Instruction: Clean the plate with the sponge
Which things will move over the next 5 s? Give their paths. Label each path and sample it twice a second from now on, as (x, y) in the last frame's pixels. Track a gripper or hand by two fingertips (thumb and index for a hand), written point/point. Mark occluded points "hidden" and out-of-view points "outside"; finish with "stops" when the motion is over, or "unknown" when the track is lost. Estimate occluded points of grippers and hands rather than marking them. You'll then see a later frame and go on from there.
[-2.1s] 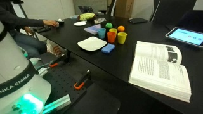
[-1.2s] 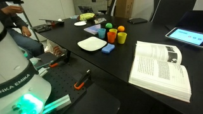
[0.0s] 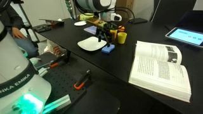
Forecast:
blue sponge: (108, 48) (108, 48) (108, 48) (108, 48) (108, 48) (108, 48) (108, 48) (110, 48) (111, 49) (109, 46) (99, 44)
human hand on the left: (14, 37)/(22, 39) (14, 37)/(22, 38) (14, 37)/(22, 38) (14, 37)/(22, 38) (13, 37)/(21, 38) (17, 36)/(22, 37) stops
gripper: (108, 46)/(100, 42) (108, 50)/(100, 46) (109, 50)/(100, 47) (111, 49)/(101, 45) (115, 49)/(104, 46) (115, 50)/(105, 47) (114, 51)/(104, 49) (114, 50)/(108, 49) (114, 50)/(110, 49) (115, 47)/(112, 47) (100, 44)/(98, 44)

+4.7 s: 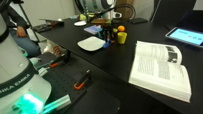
blue sponge: (107, 43) (92, 44) (89, 45) (86, 44) (81, 44) (87, 44) (90, 45) (85, 44) (90, 44) (98, 46) (105, 47)
white square plate: (92, 44) (92, 44) (92, 44) (92, 44) (88, 44) stops
gripper: (110, 44)/(107, 44) (94, 44)/(92, 43) (92, 45)/(89, 45) (87, 45)/(85, 45) (82, 45)/(81, 45) (92, 46)/(91, 46) (92, 45)/(90, 45) (85, 45)/(84, 44) (92, 45)/(91, 45) (96, 45)/(94, 45) (108, 46)/(107, 46)

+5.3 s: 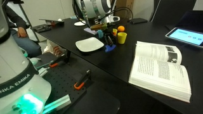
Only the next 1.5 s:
blue sponge: (110, 48) (112, 49) (113, 50) (114, 51)
gripper: (112, 49)/(110, 49) (113, 52)/(111, 51) (117, 43)/(110, 43) (108, 31)/(100, 31)

